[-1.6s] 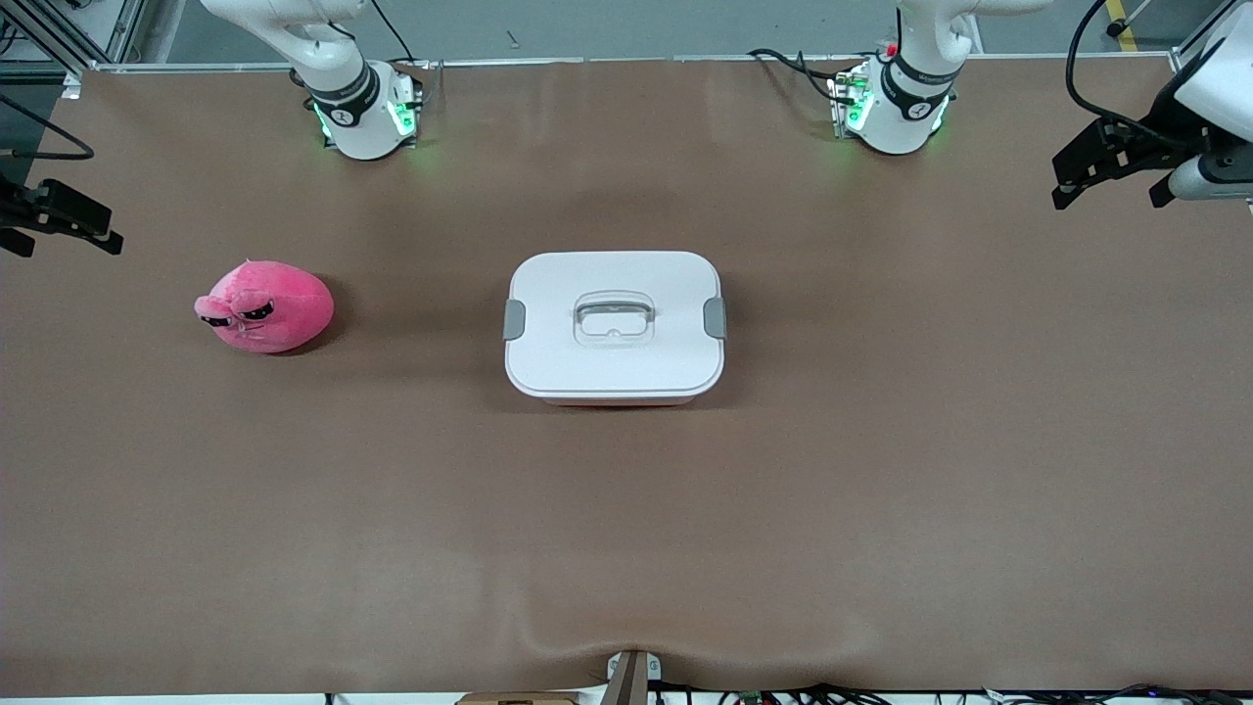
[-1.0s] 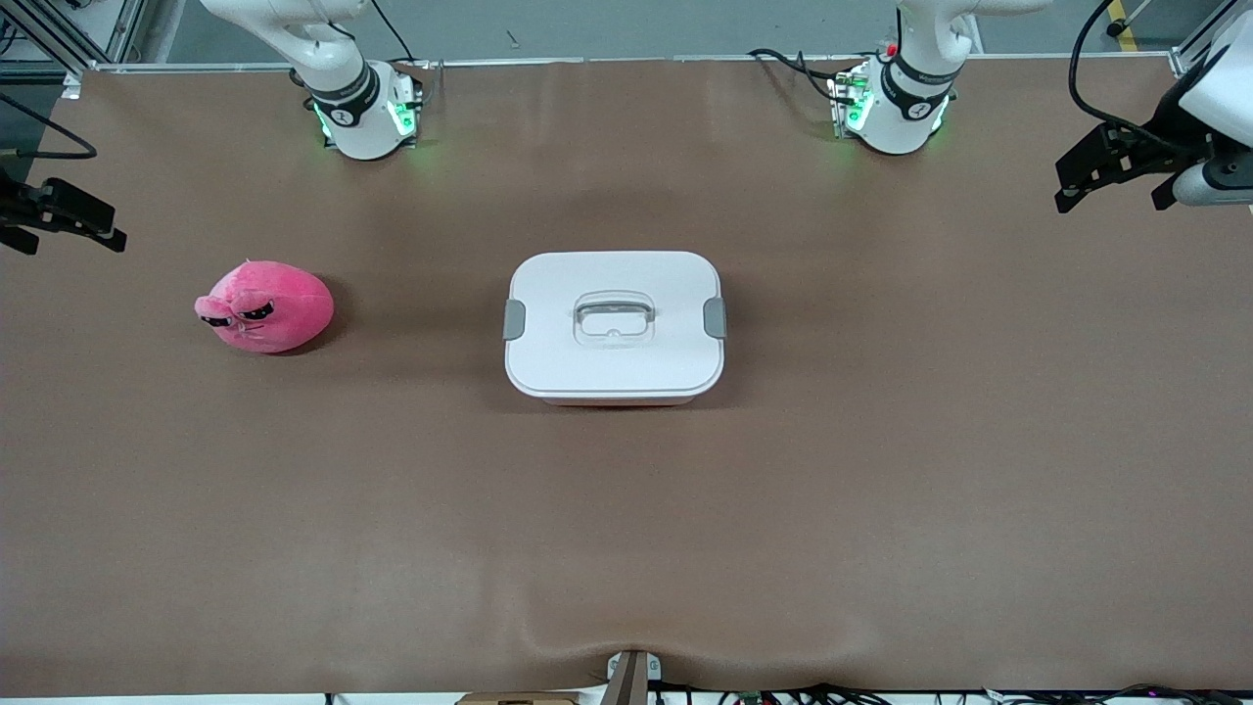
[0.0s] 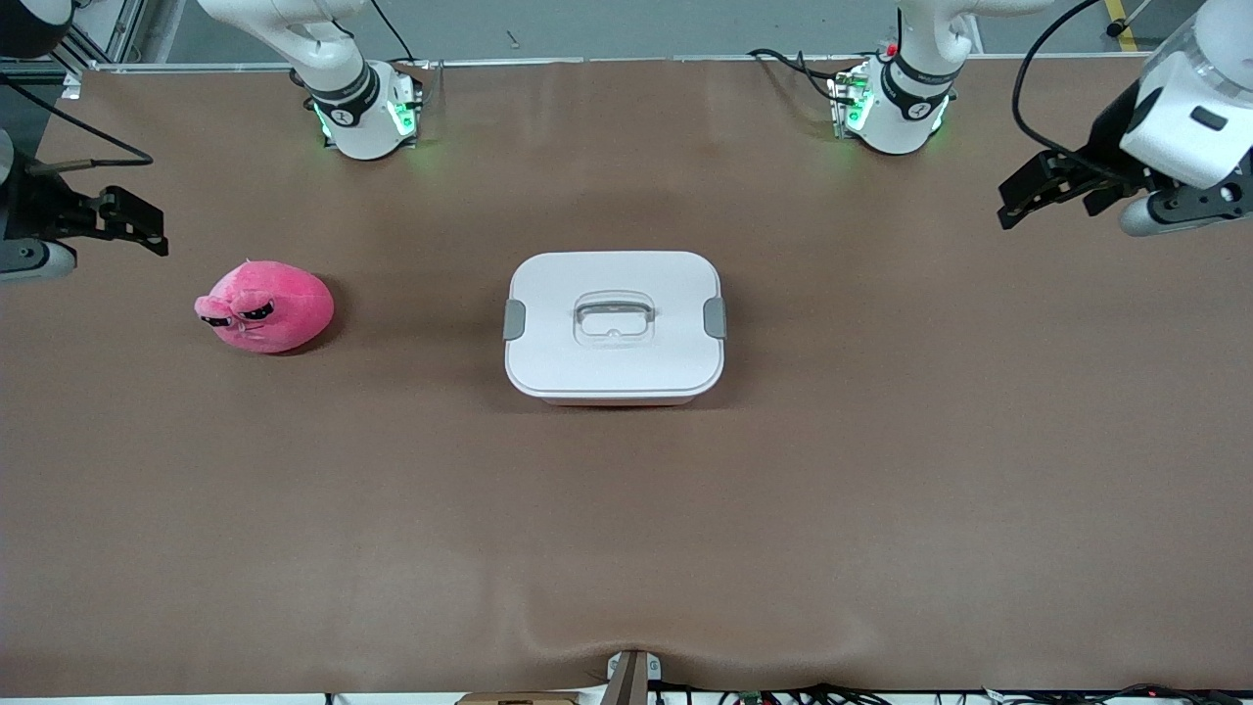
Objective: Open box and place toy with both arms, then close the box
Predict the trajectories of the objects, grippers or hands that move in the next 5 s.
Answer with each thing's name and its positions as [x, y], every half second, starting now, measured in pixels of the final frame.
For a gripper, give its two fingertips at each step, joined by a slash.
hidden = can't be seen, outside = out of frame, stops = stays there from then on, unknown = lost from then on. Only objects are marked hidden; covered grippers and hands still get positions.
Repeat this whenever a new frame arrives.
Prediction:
pink plush toy: [266, 307] [266, 307] [266, 307] [266, 307] [266, 307] [267, 307] [270, 307] [270, 309] [263, 321] [254, 335] [266, 342]
robot's left gripper: [1003, 223]/[1082, 210] [899, 243]/[970, 219] [787, 293]/[841, 254] [708, 315]/[740, 279] [656, 317]/[671, 287] [626, 309]/[631, 278] [609, 308]/[609, 279] [607, 311]/[607, 282] [610, 316]/[610, 289] [610, 313]/[610, 296] [610, 308]/[610, 305]
robot's right gripper: [81, 258]/[164, 247] [133, 277]/[205, 265] [182, 286]/[246, 272] [208, 293]/[266, 278] [216, 295]/[268, 282] [229, 294]/[268, 284] [239, 293]/[263, 287] [250, 292]/[252, 291] [212, 290]/[214, 289] [194, 291]/[196, 290] [209, 298]/[212, 297]

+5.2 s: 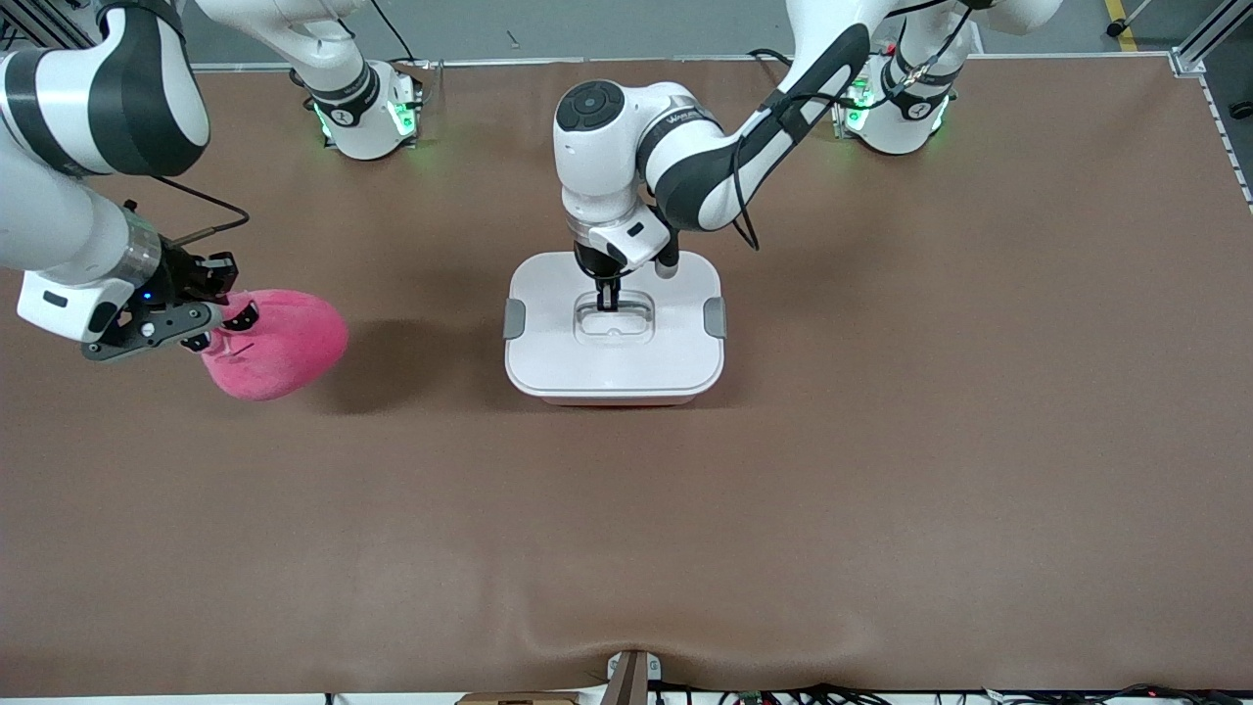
pink plush toy: [272, 345] [313, 334] [356, 327] [417, 316] [480, 298] [533, 289] [550, 301] [551, 306] [552, 310] [554, 317] [561, 325]
white box lid with grey handle: [615, 323] [621, 319] [636, 322] [709, 338] [790, 340] [882, 326] [955, 309] [955, 306] [955, 303] [952, 300] [944, 298]
robot's left gripper: [610, 308]/[610, 305] [605, 303]/[605, 299] [632, 304]/[632, 301] [690, 334]/[690, 330] [806, 327]/[806, 323] [900, 320]/[901, 315] [994, 306]/[996, 302] [998, 305]/[1001, 301] [988, 303]/[990, 299] [975, 300]/[977, 296] [966, 298]/[968, 294]
robot's right gripper: [219, 298]/[222, 297] [255, 292]/[258, 290] [312, 281]/[314, 279] [385, 255]/[387, 253] [455, 247]/[457, 244] [501, 241]/[502, 239] [522, 248]/[523, 246] [532, 261]/[532, 258] [531, 267]/[531, 264] [528, 270]/[528, 267] [526, 278]/[524, 263]

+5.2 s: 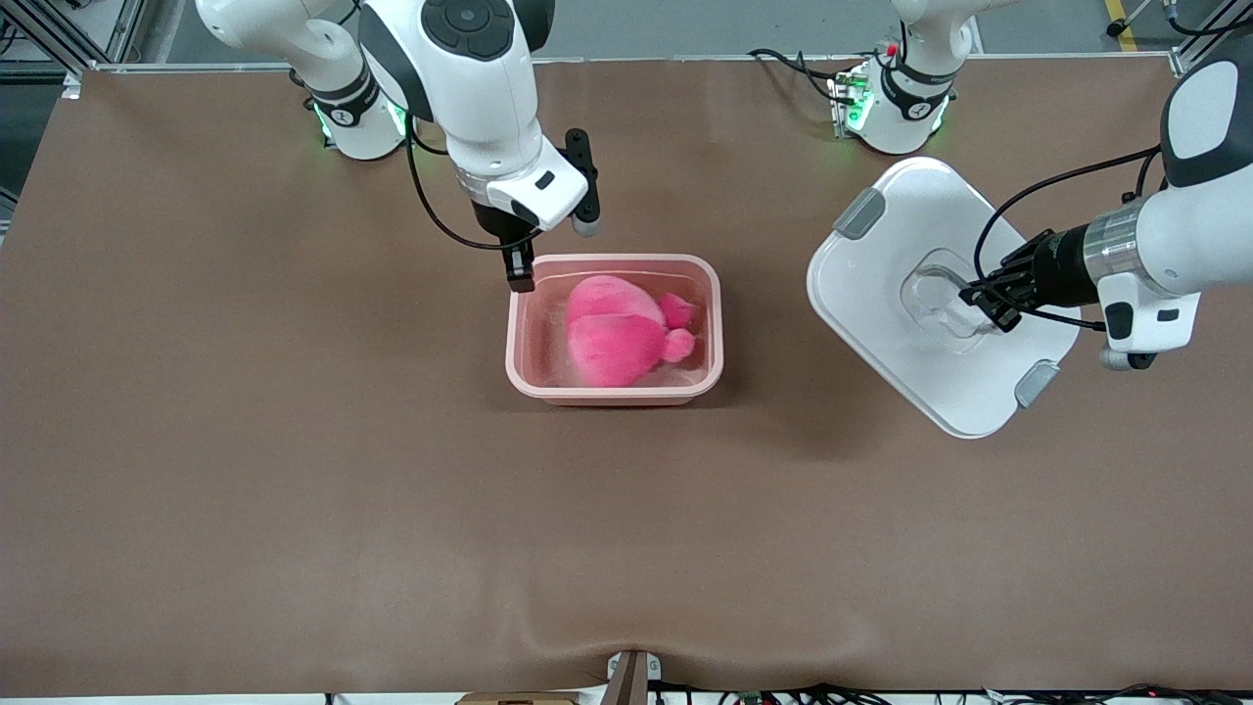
white box lid with grey handle: [944, 298] [913, 302] [847, 311] [762, 330] [694, 340] [665, 333] [632, 324] [617, 323] stops
robot's left gripper: [965, 298]/[968, 294] [946, 295]/[949, 291] [867, 302]/[869, 298] [771, 322]/[772, 318] [699, 332]/[700, 328] [663, 319]/[663, 315] [628, 308]/[628, 304] [613, 307]/[613, 304] stops
robot's right gripper: [525, 287]/[522, 254] [477, 317]/[479, 256] [313, 335]/[341, 269] [164, 344]/[213, 284] [91, 320]/[160, 276] [62, 261]/[137, 236] [34, 259]/[115, 249] [33, 251]/[110, 257] [26, 259]/[103, 268] stops

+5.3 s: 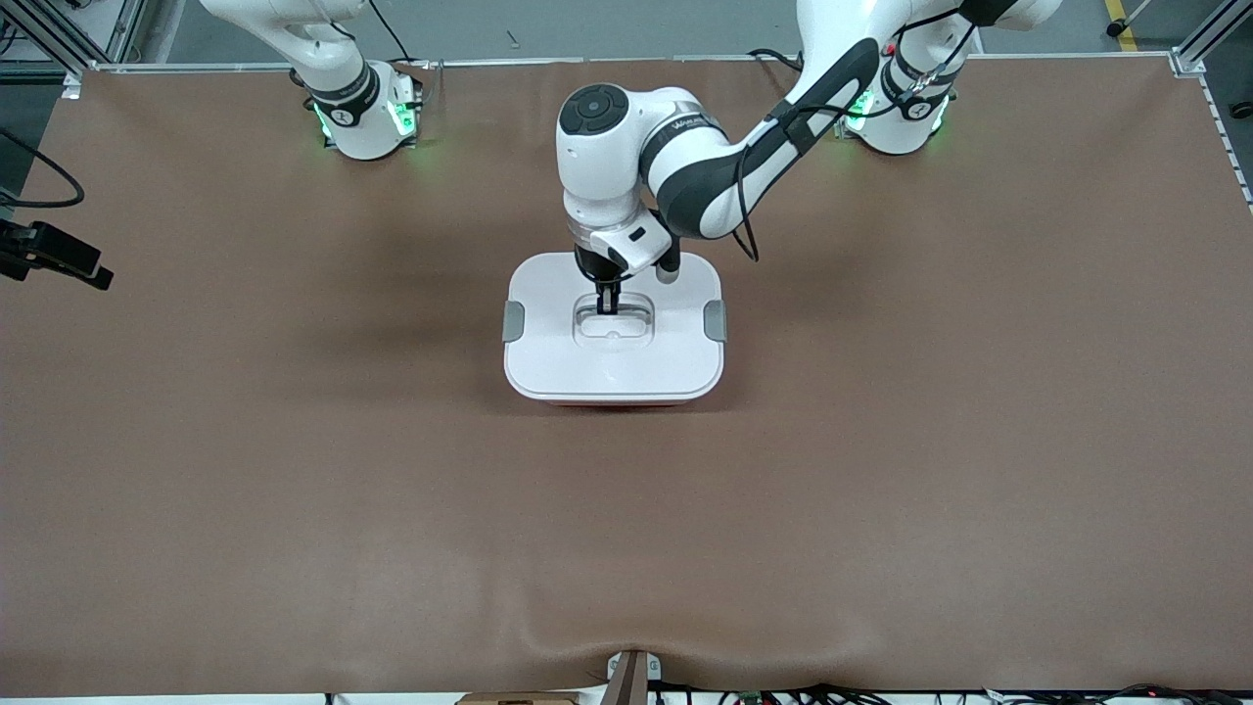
robot's left gripper: [609, 311]/[609, 308] [610, 309]/[610, 305] [610, 310]/[611, 307] [611, 313]/[611, 306] [613, 320]/[615, 279] [640, 290]/[653, 238] [760, 296]/[789, 238] [907, 296]/[965, 248] [1036, 288]/[1117, 258] [1091, 268]/[1186, 253] [1114, 228]/[1209, 219]
robot's right gripper: [32, 272]/[108, 280] [36, 274]/[111, 282] [45, 275]/[119, 282] [56, 277]/[130, 282] [63, 277]/[138, 281] [65, 278]/[140, 281] [66, 278]/[142, 281] [71, 278]/[146, 281] [66, 273]/[143, 277] [63, 266]/[140, 271] [58, 267]/[137, 271]

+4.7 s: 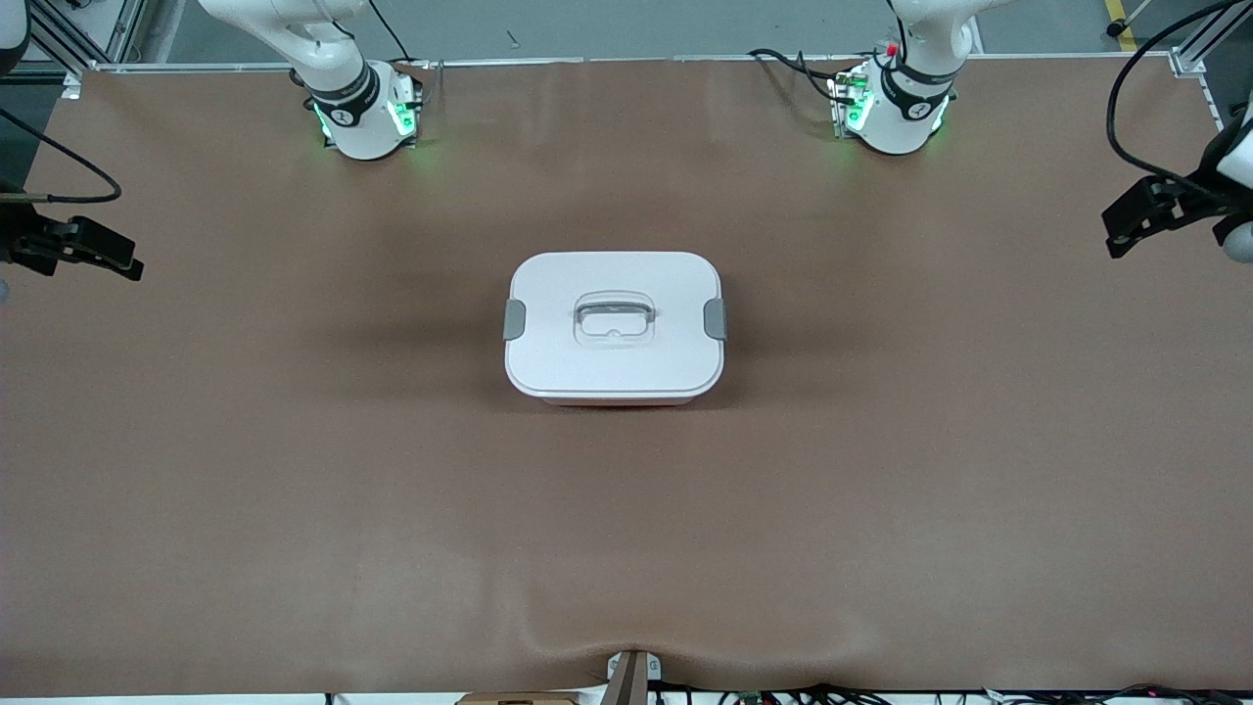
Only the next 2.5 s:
robot's left gripper: [1115, 250]/[1214, 239] [1093, 215]/[1186, 207] [1064, 197]/[1155, 193] [1038, 202]/[1127, 200] [1068, 208]/[1158, 204] [1068, 208]/[1158, 204]

